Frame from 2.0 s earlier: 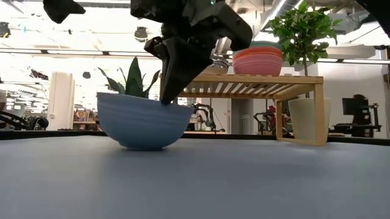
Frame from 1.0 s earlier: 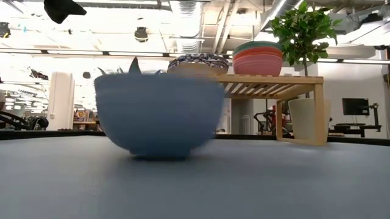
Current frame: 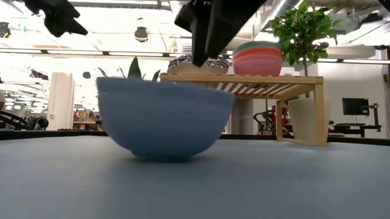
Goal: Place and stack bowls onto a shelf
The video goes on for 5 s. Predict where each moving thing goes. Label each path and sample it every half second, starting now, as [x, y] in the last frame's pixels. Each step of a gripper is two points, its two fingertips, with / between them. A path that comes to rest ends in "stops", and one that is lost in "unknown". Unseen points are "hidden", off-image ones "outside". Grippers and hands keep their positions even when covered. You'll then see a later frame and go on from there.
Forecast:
blue bowl: [165, 117] [163, 117] [159, 118] [158, 118] [158, 118] [157, 118] [163, 108] [197, 60] [230, 13] [249, 29] [256, 43]
robot's left gripper: [87, 33]/[81, 18] [102, 49]/[97, 34] [105, 63]/[101, 47] [109, 57]/[104, 39] [108, 57]/[104, 40] [108, 58]/[103, 41] [108, 58]/[103, 41] [108, 58]/[104, 41] [109, 59]/[106, 43] [110, 59]/[107, 45] [109, 61]/[106, 47]
robot's right gripper: [211, 57]/[198, 66] [215, 11]/[204, 26] outside outside [218, 6]/[200, 24] [221, 78]/[205, 83] [215, 105]/[207, 104] [188, 9]/[188, 9] outside [250, 32]/[250, 32] [259, 38]/[259, 38]

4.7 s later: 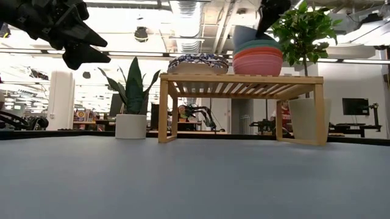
robot's left gripper: [110, 59]/[107, 45] [109, 61]/[106, 47] [109, 62]/[106, 48] [109, 62]/[106, 48] [104, 70]/[101, 58] [91, 22]/[86, 6] [101, 55]/[94, 39] [102, 62]/[94, 45] stops
robot's right gripper: [255, 37]/[255, 37] [259, 38]/[259, 38] [256, 36]/[256, 37] [245, 25]/[246, 28] outside outside outside [314, 24]/[306, 33] [306, 44]/[301, 50] [306, 61]/[301, 65] [309, 80]/[304, 82]

